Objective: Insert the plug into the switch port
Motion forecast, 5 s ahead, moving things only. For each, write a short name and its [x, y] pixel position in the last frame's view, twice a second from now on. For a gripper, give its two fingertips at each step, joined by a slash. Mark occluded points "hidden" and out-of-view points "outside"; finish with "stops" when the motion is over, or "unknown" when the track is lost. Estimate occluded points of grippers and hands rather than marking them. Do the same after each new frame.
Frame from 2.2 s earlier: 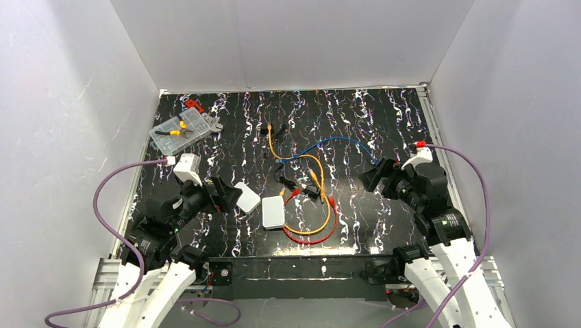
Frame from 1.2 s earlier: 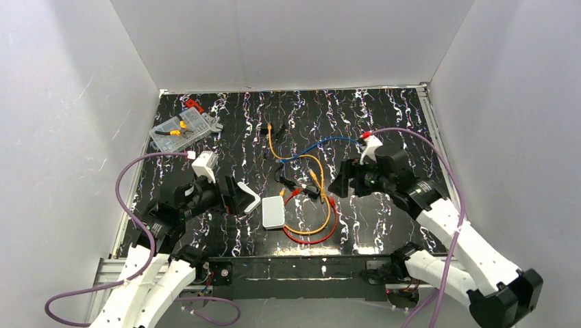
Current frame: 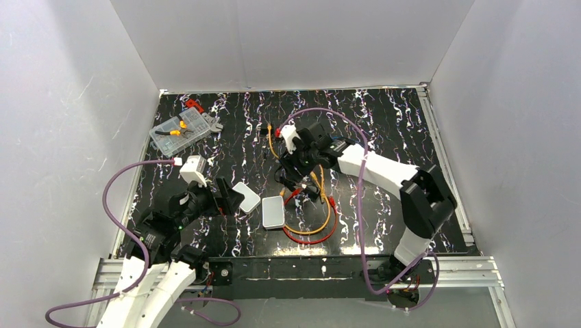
black power adapter with cord and plug: [299, 186] [299, 186] [299, 186] [303, 187] [306, 192] [303, 210] [297, 221] [291, 229] [286, 233] stops
robot's left gripper: [221, 194]/[244, 195] [221, 194]/[244, 195] [221, 194]/[244, 195] [221, 194]/[244, 195] [227, 194]/[248, 197] [241, 198]/[259, 200] [254, 203]/[267, 204] [262, 208]/[269, 210] [264, 211]/[268, 213] stops
robot's right gripper: [287, 177]/[297, 166] [284, 183]/[293, 173] [287, 185]/[292, 179] [290, 183]/[291, 182] [298, 192]/[299, 192] [301, 212]/[301, 212] [300, 213]/[300, 213] [298, 227]/[298, 227] [292, 233]/[292, 233] [289, 230]/[289, 229] [287, 226]/[287, 225]

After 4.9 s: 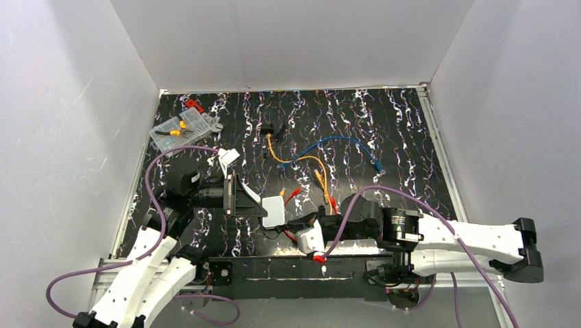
black power adapter with cord and plug: [283, 230] [283, 229] [282, 228] [266, 229] [259, 229] stops
robot's left gripper: [266, 213]/[267, 213] [267, 213]/[267, 213] [266, 206]/[266, 206] [261, 199]/[261, 199] [253, 194]/[253, 194] [247, 192]/[247, 192] [246, 191]/[247, 191] [245, 190]/[245, 190] [246, 190]/[246, 190] [247, 189]/[247, 189] [253, 194]/[257, 189]
robot's right gripper: [287, 225]/[287, 225] [289, 224]/[289, 223] [287, 228]/[287, 225] [275, 226]/[276, 214] [253, 209]/[258, 197] [246, 204]/[251, 194] [241, 200]/[246, 193] [242, 199]/[246, 193] [242, 199]/[245, 194] [243, 197]/[243, 197] [255, 204]/[255, 204]

